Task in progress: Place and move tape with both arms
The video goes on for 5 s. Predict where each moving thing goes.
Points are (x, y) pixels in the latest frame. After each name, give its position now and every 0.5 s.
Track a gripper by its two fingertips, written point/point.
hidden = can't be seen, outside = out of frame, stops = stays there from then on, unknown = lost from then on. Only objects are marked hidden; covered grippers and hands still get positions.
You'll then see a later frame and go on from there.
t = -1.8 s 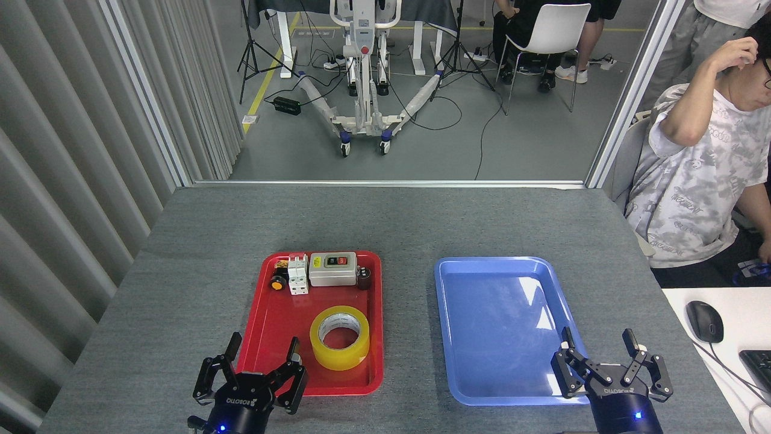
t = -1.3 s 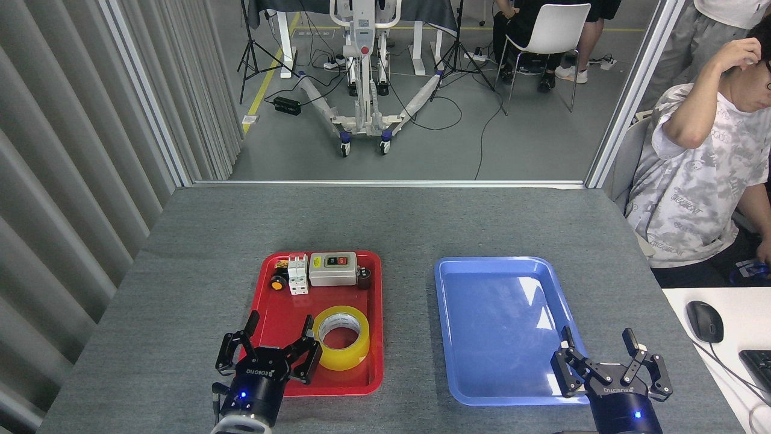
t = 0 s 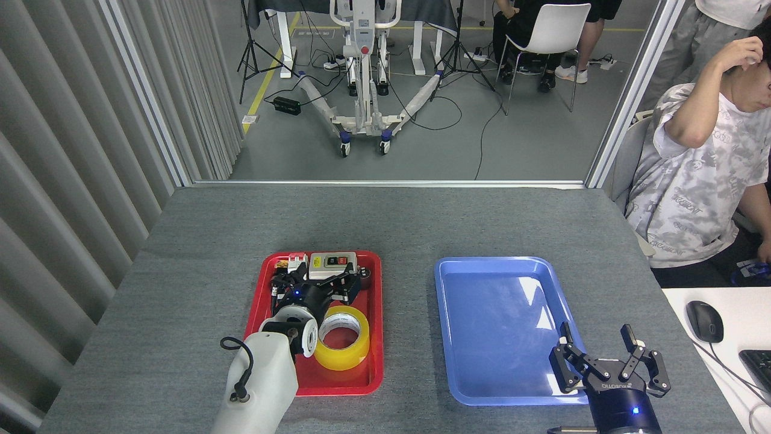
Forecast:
yellow tape roll: (340, 338) (340, 338) (340, 338) (340, 338) (340, 338) (340, 338) (340, 335) (342, 318) (349, 320) (371, 350) (406, 360)
robot's left gripper: (306, 266)/(349, 265) (291, 283)/(334, 283) (287, 300)/(330, 300) (290, 313)/(332, 315) (292, 324)/(334, 326) (296, 331)/(331, 331) (311, 330)/(323, 331) (320, 313)/(321, 313) (329, 316)/(330, 315) (379, 369)/(380, 367) (404, 368)/(405, 366)
robot's right gripper: (626, 327)/(567, 325) (627, 333)/(569, 330) (624, 332)/(566, 329) (624, 335)/(566, 333) (621, 338)/(564, 335) (622, 334)/(564, 332) (622, 333)/(564, 331) (621, 323)/(563, 321) (620, 322)/(563, 321) (607, 317)/(552, 321) (588, 320)/(559, 339)

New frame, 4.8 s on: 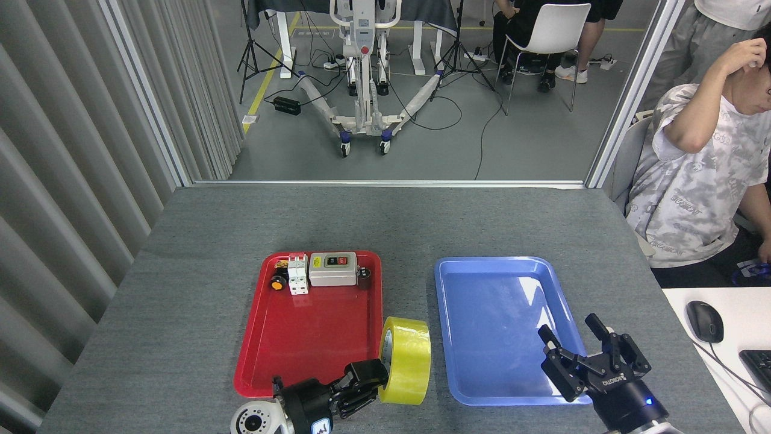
yellow tape roll: (405, 360) (408, 359) (422, 385) (425, 387) (424, 387) (423, 387) (420, 385) (415, 382) (408, 381) (403, 379) (400, 376)
robot's left gripper: (402, 369)/(403, 367) (408, 367)/(409, 365) (426, 387)/(426, 386) (429, 389)/(430, 388) (428, 390)/(428, 388) (426, 390)/(427, 388) (424, 387)/(424, 385) (420, 383)/(421, 382) (415, 382)/(415, 381) (408, 385)/(410, 376) (404, 383)/(407, 373)
robot's right gripper: (588, 317)/(544, 328) (559, 341)/(544, 367) (507, 341)/(491, 377) (506, 336)/(492, 382) (487, 344)/(475, 389) (446, 338)/(433, 382) (428, 348)/(420, 375) (425, 347)/(418, 369) (420, 345)/(415, 360) stops

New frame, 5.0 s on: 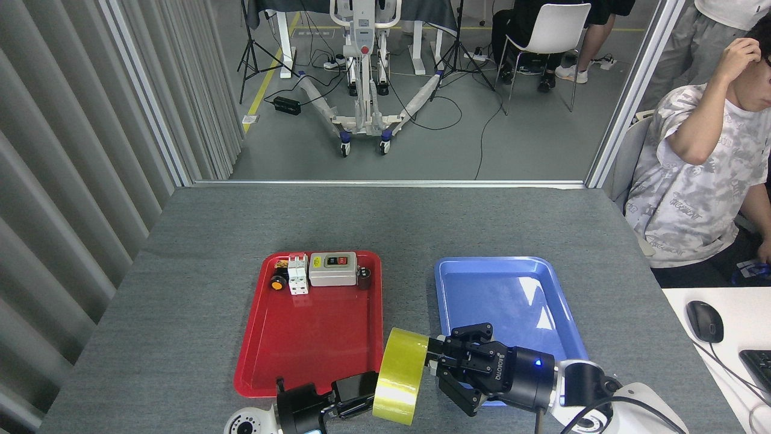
yellow tape roll: (400, 376) (409, 368) (461, 327) (505, 309) (524, 306) (506, 306) (501, 304) stops
robot's left gripper: (404, 383)/(407, 373) (385, 358)/(386, 347) (303, 322)/(327, 310) (245, 308)/(296, 307) (266, 322)/(315, 322) (254, 304)/(304, 302) (263, 304)/(313, 304) (268, 310)/(318, 312) (271, 310)/(321, 312) (265, 309)/(316, 310) (254, 312)/(305, 312)
robot's right gripper: (417, 343)/(413, 356) (422, 339)/(417, 352) (488, 307)/(481, 313) (535, 300)/(525, 301) (563, 311)/(552, 311) (534, 309)/(523, 308) (535, 309)/(517, 307) (538, 309)/(517, 307) (553, 283)/(512, 283) (606, 277)/(553, 278) (611, 310)/(553, 311)

